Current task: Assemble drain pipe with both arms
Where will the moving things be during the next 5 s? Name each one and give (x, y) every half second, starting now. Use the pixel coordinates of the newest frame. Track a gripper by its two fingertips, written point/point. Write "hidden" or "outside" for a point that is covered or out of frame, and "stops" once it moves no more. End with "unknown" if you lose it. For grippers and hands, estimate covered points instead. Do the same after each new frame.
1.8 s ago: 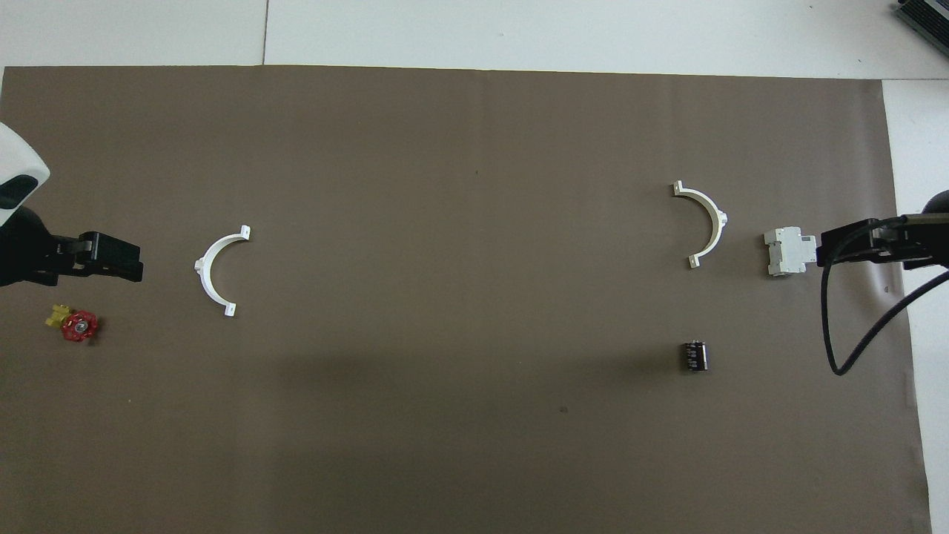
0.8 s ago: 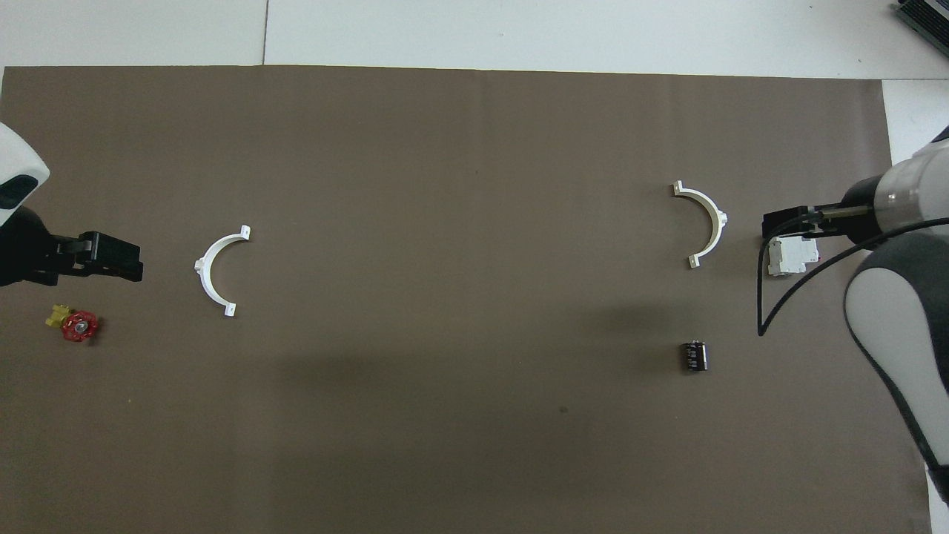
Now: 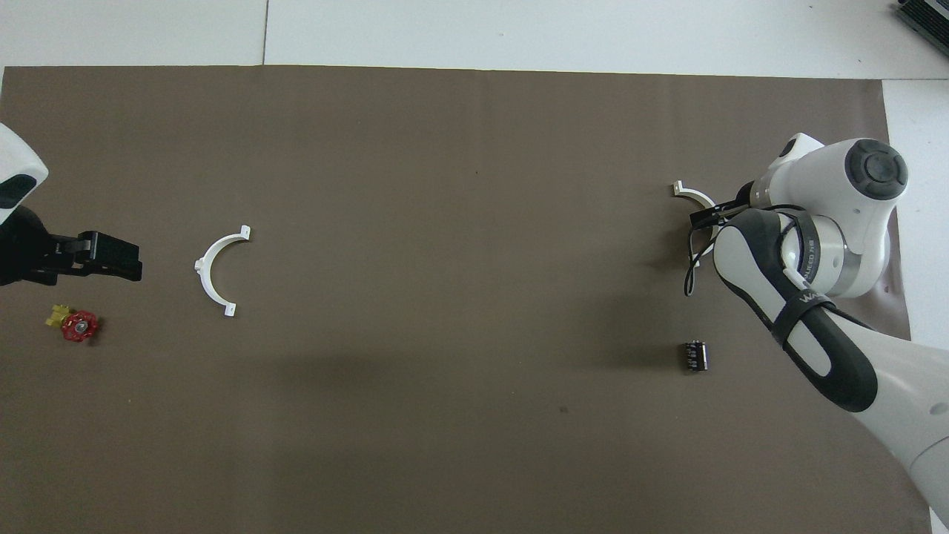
white half-ring pipe clamp: (701, 224) (701, 224) (698, 222) (660, 216) (552, 239) (498, 254) (491, 263) (487, 268) stops
robot's right gripper: (747, 208)/(699, 220) (730, 211)/(700, 216) (722, 214)/(712, 216) (666, 213)/(655, 213) (541, 242)/(529, 242) (514, 255)/(503, 255) (516, 255)/(505, 256) (509, 261)/(498, 263) (510, 262)/(499, 263) (511, 263)/(499, 265) (529, 255)/(485, 259)

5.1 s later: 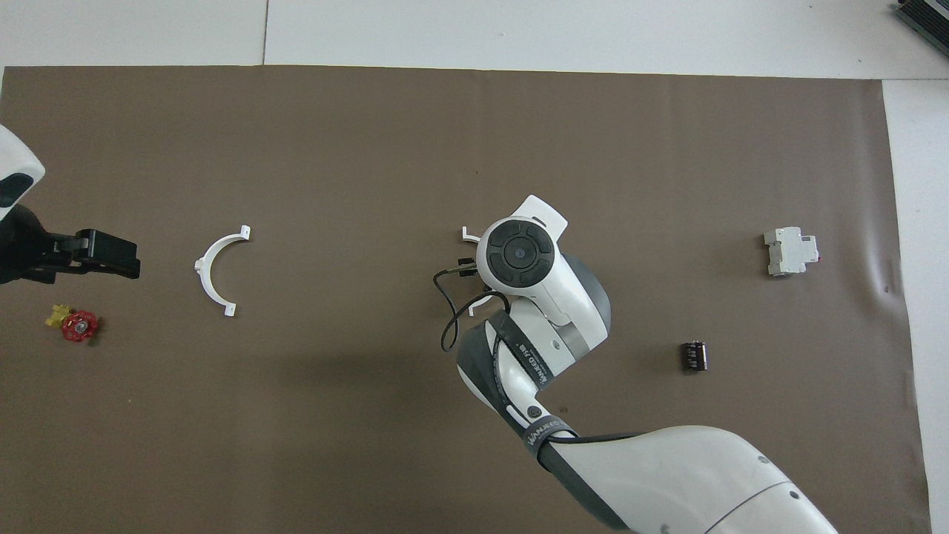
white half-ring pipe clamp: (222, 270) (222, 270) (222, 270) (222, 270) (222, 270) (222, 270) (229, 273) (252, 271) (283, 259) (311, 259) (341, 268)
robot's left gripper: (130, 267)/(50, 273) (135, 262)/(61, 273) (153, 265)/(89, 287) (188, 272)/(137, 301) (213, 277)/(167, 305) (231, 280)/(187, 305) (228, 287)/(201, 302) (229, 293)/(225, 295) (265, 274)/(263, 276) (310, 283)/(307, 286) (350, 298)/(348, 301)
robot's right gripper: (537, 250)/(486, 253) (675, 205)/(614, 196) (828, 233)/(757, 223) (889, 241)/(816, 233) (918, 226)/(835, 226) (929, 236)/(848, 238) (928, 239)/(846, 244) (922, 246)/(840, 253) (921, 254)/(839, 261) stops

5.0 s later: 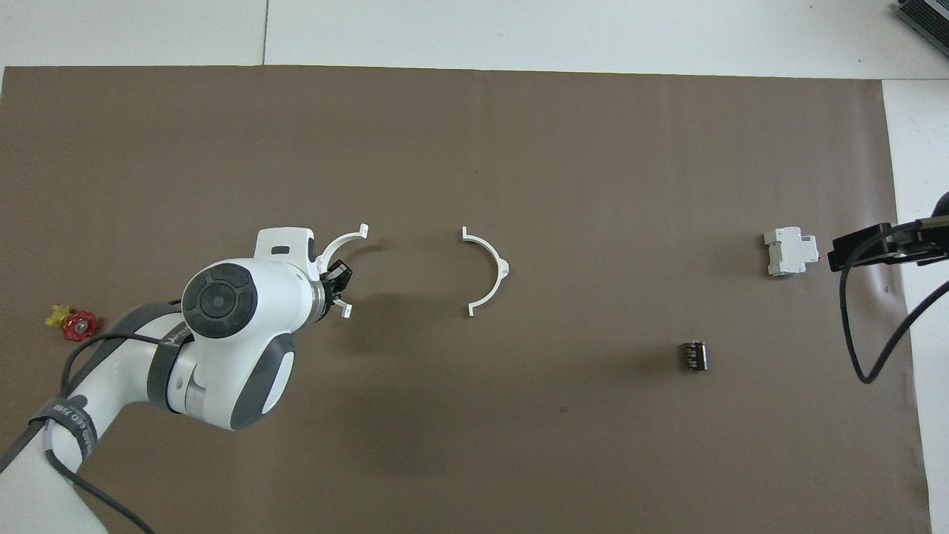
white half-ring pipe clamp: (341, 268) (393, 267) (416, 267) (429, 268) (426, 268) (430, 270) (435, 271) stops
robot's left gripper: (351, 298)/(348, 301) (389, 289)/(387, 292) (415, 284)/(413, 287) (428, 291)/(426, 294) (428, 291)/(426, 294) (435, 294)/(433, 297) stops

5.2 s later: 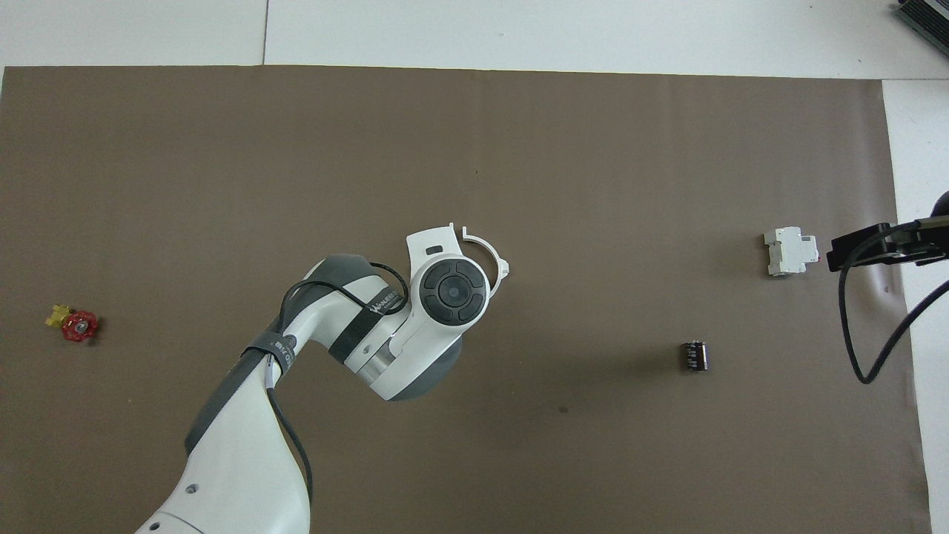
robot's left gripper: (437, 291)/(435, 294) (439, 292)/(438, 295) (448, 297)/(447, 300) (448, 296)/(447, 299) (448, 296)/(447, 299) (448, 294)/(445, 300) (448, 291)/(444, 299) (444, 283)/(437, 296) (444, 279)/(433, 298) (398, 252)/(384, 273) (351, 248)/(325, 272)

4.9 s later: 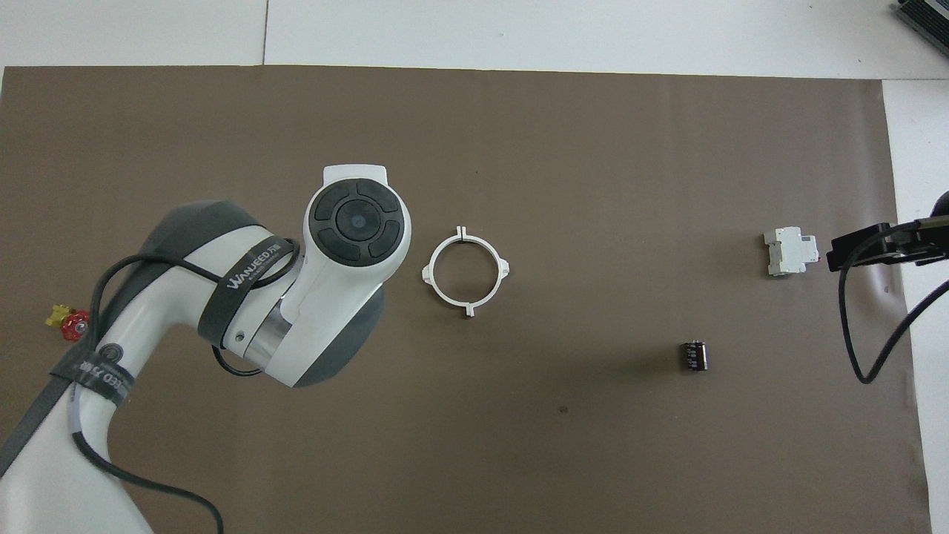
robot's left gripper: (364, 250)/(344, 272) (293, 246)/(250, 271) (181, 247)/(108, 275) (88, 268)/(7, 291) (114, 270)/(36, 285) (79, 294)/(1, 304) (80, 285)/(2, 294) (88, 265)/(10, 273) (89, 260)/(11, 267) stops

